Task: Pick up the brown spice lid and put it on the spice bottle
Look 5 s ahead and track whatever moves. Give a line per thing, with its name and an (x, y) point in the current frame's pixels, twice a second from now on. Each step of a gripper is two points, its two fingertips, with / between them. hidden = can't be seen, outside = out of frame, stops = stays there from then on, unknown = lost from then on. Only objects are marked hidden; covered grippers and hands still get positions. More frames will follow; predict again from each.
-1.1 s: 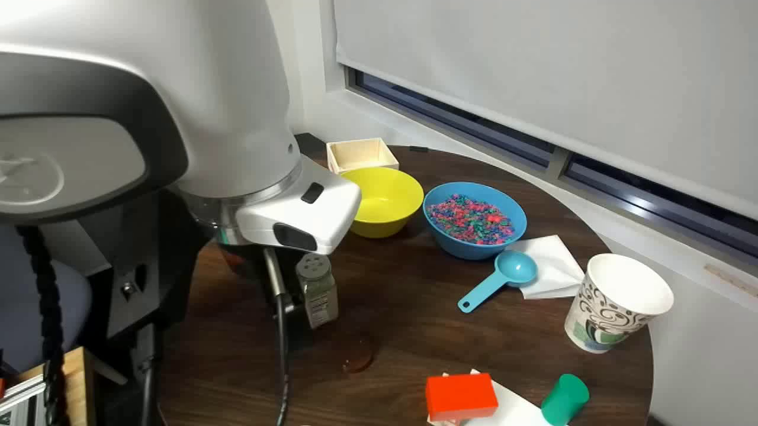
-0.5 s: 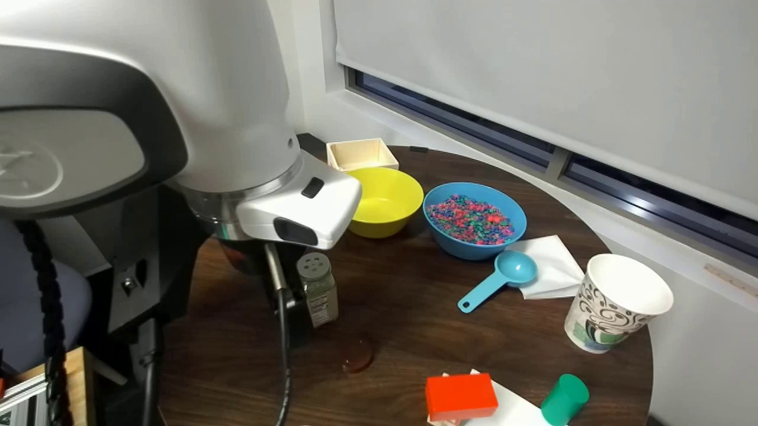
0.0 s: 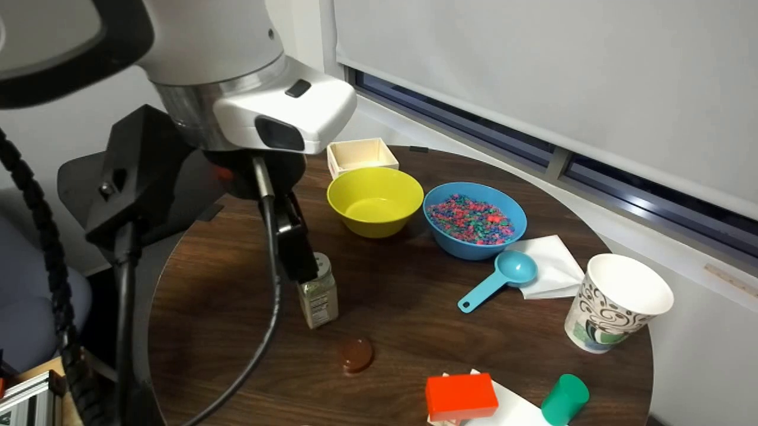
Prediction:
brown spice lid: (356, 354) (356, 354) (356, 354) hidden hidden hidden hidden hidden hidden hidden (361, 328)
gripper: (309, 279)/(290, 227) (327, 311)/(333, 243) (322, 386)/(352, 307) (329, 412)/(363, 335) (327, 395)/(360, 325) (327, 392)/(359, 326) (332, 388)/(361, 325) (334, 381)/(354, 336) (339, 371)/(353, 339) (339, 365)/(352, 333) (345, 349)/(356, 316)

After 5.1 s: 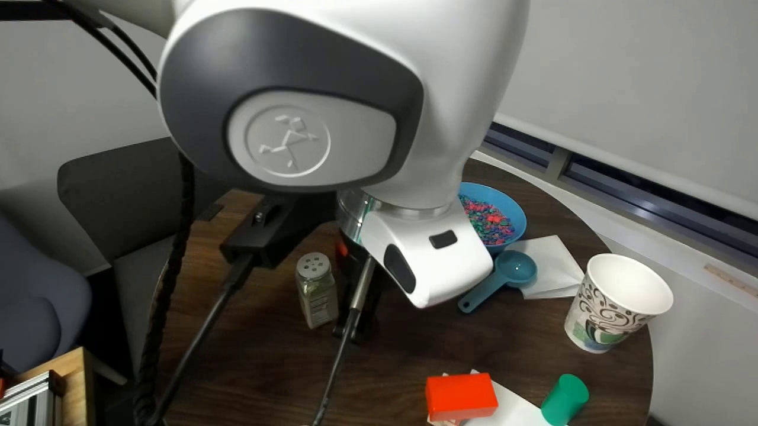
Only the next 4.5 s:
brown spice lid: (361, 328) (355, 287) (340, 272) (324, 259) (310, 249) (312, 255) (313, 261) (314, 265) stops
gripper: (347, 348)/(358, 315) (344, 308)/(352, 275) (318, 264)/(323, 236) (306, 257)/(310, 230) (300, 269)/(305, 241) (302, 279)/(307, 251) (303, 282)/(309, 254) (303, 282)/(310, 252) (303, 285)/(311, 256) (303, 293)/(314, 249)

